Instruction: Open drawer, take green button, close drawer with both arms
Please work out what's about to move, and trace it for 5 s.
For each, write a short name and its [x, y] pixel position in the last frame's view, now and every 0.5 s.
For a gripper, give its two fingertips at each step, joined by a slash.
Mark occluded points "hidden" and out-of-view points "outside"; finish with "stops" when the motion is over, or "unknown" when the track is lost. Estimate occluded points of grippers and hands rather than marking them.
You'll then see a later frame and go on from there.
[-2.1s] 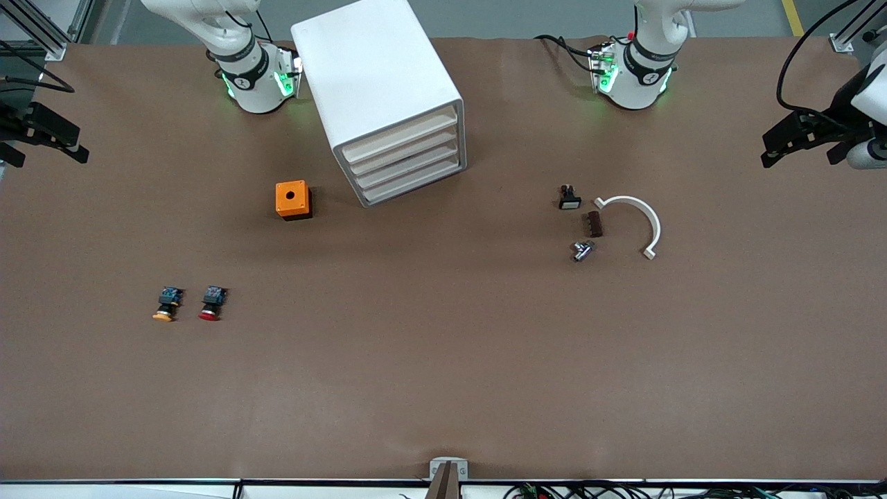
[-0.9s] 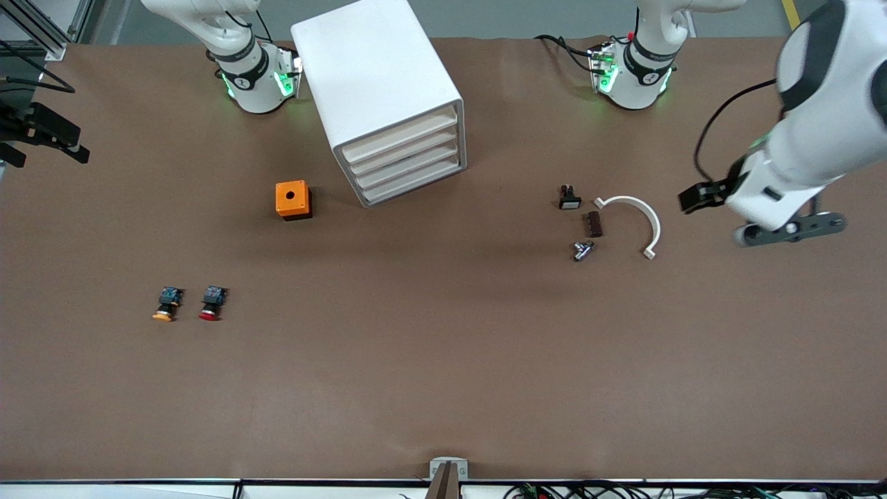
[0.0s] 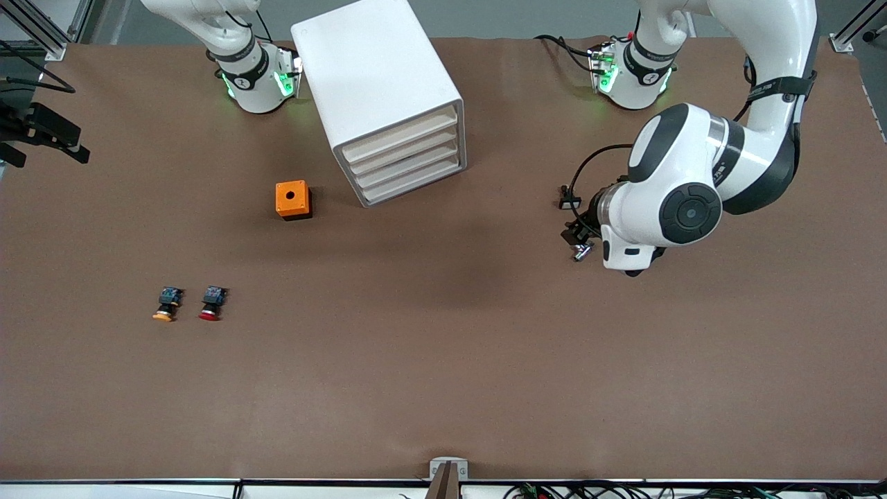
white drawer: [391, 130] [391, 130] [391, 130] [391, 130] [391, 130] [391, 130] [391, 130] [391, 130] [403, 157] [417, 187] [419, 190]
green push button: hidden hidden hidden hidden hidden hidden hidden hidden [410, 182] [424, 208] [425, 211]
robot's left gripper: [569, 225]/[601, 194] [544, 221]/[569, 184] [533, 216]/[549, 176] [493, 196]/[502, 161] [466, 195]/[467, 173] [441, 183]/[440, 166] [426, 169]/[425, 152] [423, 160]/[422, 155] [434, 188]/[433, 184] [454, 223]/[453, 215] [470, 254]/[466, 225]
robot's right gripper: [26, 162]/[85, 158] [25, 162]/[85, 158] [27, 158]/[85, 157] [27, 158]/[85, 157] [27, 158]/[86, 157] [28, 158]/[86, 157] [29, 158]/[87, 157] [29, 158]/[87, 157] [25, 158]/[84, 157] [44, 183]/[99, 183] [53, 221]/[104, 223]

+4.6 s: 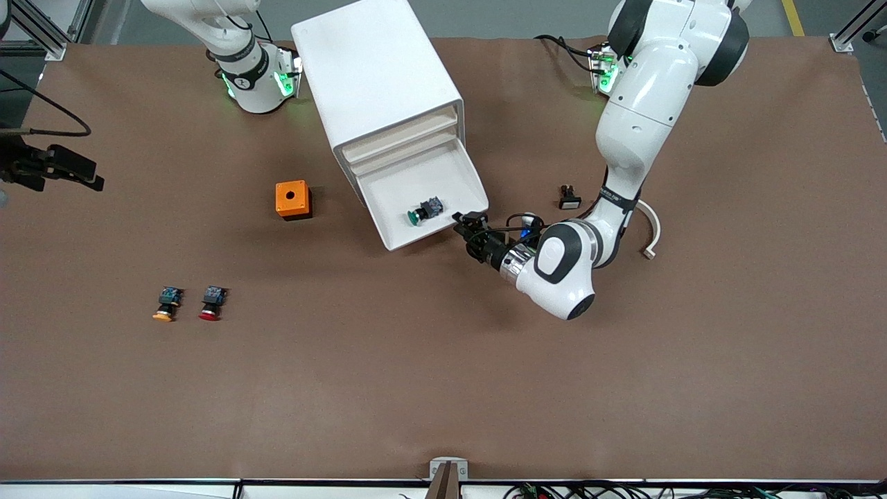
green push button: [425, 211] [425, 211] [425, 211] [425, 211] [425, 211] [425, 211] [425, 211] [425, 214] [363, 243] [303, 274] [269, 296]
robot's left gripper: [455, 226]/[454, 215] [474, 258]/[469, 229] [523, 298]/[518, 260] [588, 305]/[596, 260] [591, 300]/[615, 262] [592, 302]/[618, 266] [579, 305]/[607, 270] [553, 293]/[584, 261] [522, 287]/[553, 258] [485, 283]/[517, 258] [451, 265]/[483, 245]
robot's right gripper: [45, 186]/[100, 186] [55, 223]/[106, 226] [137, 224]/[180, 245] [296, 228]/[326, 260] [366, 211]/[388, 243] [409, 195]/[428, 226] [415, 194]/[434, 223] [424, 205]/[433, 218] [374, 229]/[387, 242] [274, 283]/[290, 288] [254, 295]/[271, 298]

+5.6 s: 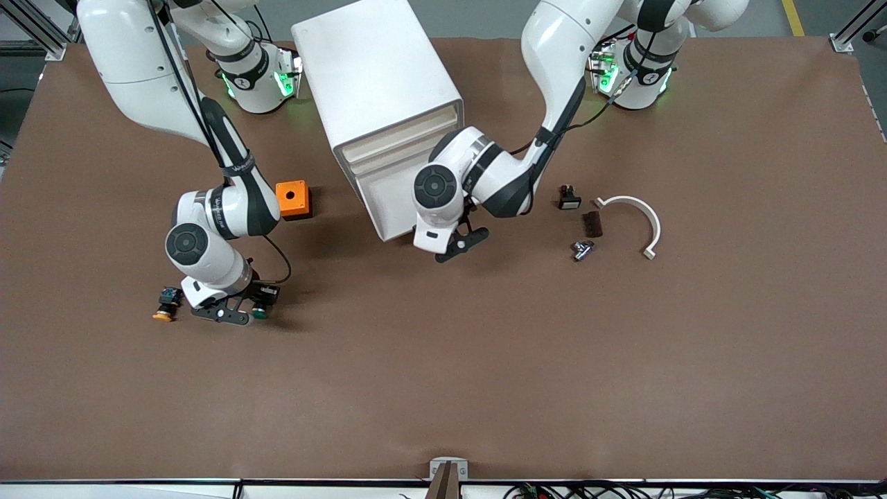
white drawer: [414, 182] [398, 145] [391, 130] stops
robot's left gripper: [429, 233]/[461, 215] [406, 202]/[436, 184] [398, 189]/[426, 169] [446, 258]/[472, 230] [557, 314]/[580, 277] [635, 312]/[659, 272] [703, 269]/[740, 237] [729, 221]/[779, 205] [747, 179]/[803, 173] [729, 161]/[786, 159] [728, 159]/[785, 156]
robot's right gripper: [254, 297]/[269, 300] [236, 294]/[271, 299] [166, 271]/[209, 271] [91, 226]/[140, 226] [77, 202]/[128, 204] [96, 207]/[146, 212] [66, 205]/[119, 206] [41, 189]/[95, 192] [23, 175]/[80, 177] [21, 176]/[80, 176] [16, 170]/[75, 170]

